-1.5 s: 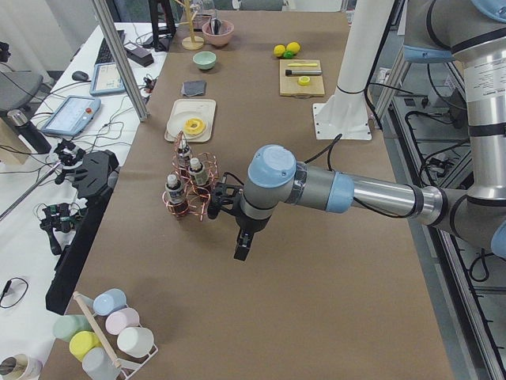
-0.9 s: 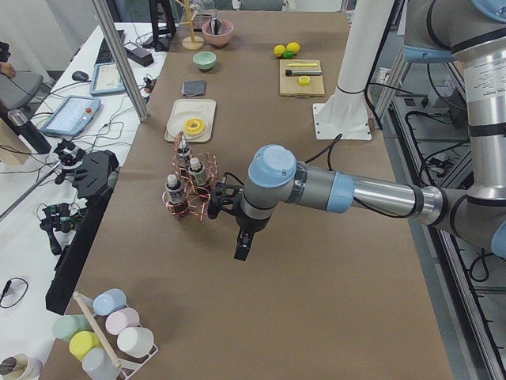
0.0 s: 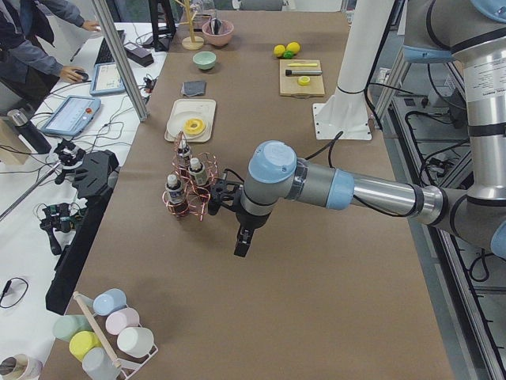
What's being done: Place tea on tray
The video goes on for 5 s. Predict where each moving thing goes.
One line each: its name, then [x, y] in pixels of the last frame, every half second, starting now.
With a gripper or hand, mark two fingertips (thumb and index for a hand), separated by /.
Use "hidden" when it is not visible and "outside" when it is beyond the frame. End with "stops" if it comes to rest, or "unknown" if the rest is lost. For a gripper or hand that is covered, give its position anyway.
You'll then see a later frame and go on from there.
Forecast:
dark tea bottle with white cap: [200, 177] [200, 177] [200, 177] [200, 177] [200, 177] [200, 177] [201, 177] [202, 176] [206, 170] [211, 163] [218, 147]
human hand on the right: [97, 31]/[104, 27] [98, 35]/[105, 32] [99, 39]/[106, 37] [97, 42]/[105, 40] [93, 44]/[103, 40] [92, 45]/[102, 40] [93, 45]/[102, 40] [95, 45]/[102, 40] [97, 42]/[104, 39] stops
robot's left gripper: [238, 252]/[246, 224] [227, 222]/[234, 197] [216, 175]/[222, 154] [206, 163]/[211, 145] [197, 169]/[203, 152] [194, 172]/[200, 156] [196, 168]/[198, 162] [195, 164]/[198, 158] [185, 153]/[188, 146] [194, 149]/[197, 141] [210, 127]/[212, 120]

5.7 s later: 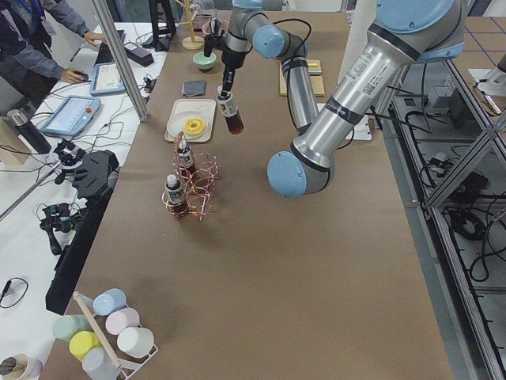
dark tea bottle with white cap: [230, 113] [245, 106] [253, 105] [257, 106] [259, 107] [260, 107] [261, 107] [262, 107] [262, 107] [262, 107] [257, 104]
human hand on the left: [81, 71]/[88, 75] [81, 71]/[88, 75] [81, 71]/[88, 75] [81, 71]/[88, 75] [68, 71]/[73, 76] [50, 72]/[53, 78] [31, 72]/[33, 79] outside outside outside outside
human hand on the right: [96, 45]/[107, 43] [91, 49]/[103, 45] [87, 52]/[99, 48] [84, 53]/[96, 51] [83, 54]/[95, 52] [83, 54]/[95, 52] [83, 54]/[95, 52] [68, 59]/[77, 59] [49, 64]/[55, 67] [37, 68]/[41, 72] outside
robot's left gripper: [224, 96]/[224, 91] [241, 90]/[240, 86] [252, 92]/[251, 88] [255, 94]/[254, 90] [256, 95]/[255, 85] [249, 97]/[249, 85] [235, 112]/[237, 99] [230, 129]/[233, 114] stops
robot's right gripper: outside outside [256, 2]/outside [254, 5]/[250, 1] [249, 9]/[245, 6] [243, 34]/[242, 31] [256, 69]/[258, 62] [267, 81]/[269, 73] [267, 88]/[269, 79] [263, 91]/[265, 83] [261, 91]/[263, 84]

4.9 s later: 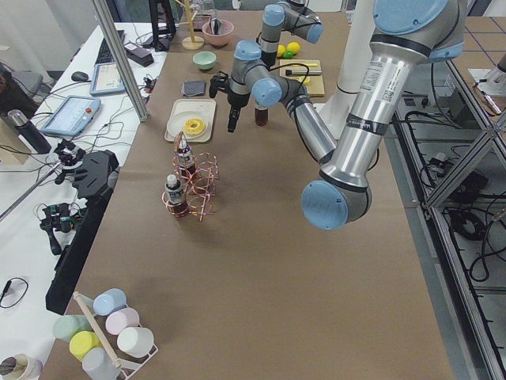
dark tea bottle with white cap: [262, 107] [245, 98] [228, 90] [213, 85] [199, 89] [188, 92] stops
robot's left gripper: [231, 132]/[235, 116] [231, 137]/[235, 121] [234, 140]/[238, 123] [248, 150]/[252, 132] [251, 152]/[254, 134] [250, 152]/[254, 134] [250, 152]/[253, 135] [248, 153]/[251, 136] [239, 160]/[244, 144] [240, 187]/[248, 167] [235, 230]/[245, 208]
robot's right gripper: [262, 91]/[264, 84] [260, 89]/[261, 85] [243, 77]/[244, 73] [202, 66]/[204, 63] [186, 72]/[187, 68] [183, 75]/[185, 71] [185, 77]/[186, 73] [188, 72]/[191, 63] [218, 40]/[218, 32] [239, 17]/[235, 9] [247, 6]/outside

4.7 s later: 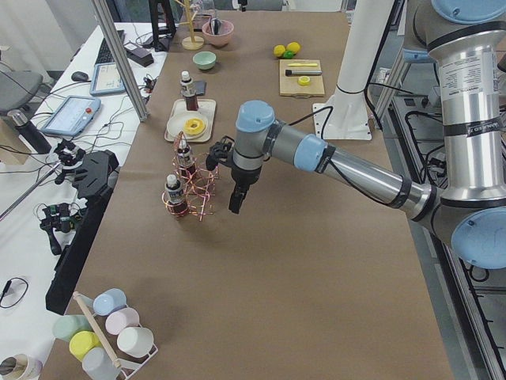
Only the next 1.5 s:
robot's left gripper: [236, 210]/[246, 189] [236, 233]/[247, 210] [237, 236]/[248, 213] [241, 237]/[251, 213]
robot's right gripper: [243, 10]/[239, 2] [250, 5]/outside [254, 2]/outside [256, 2]/outside

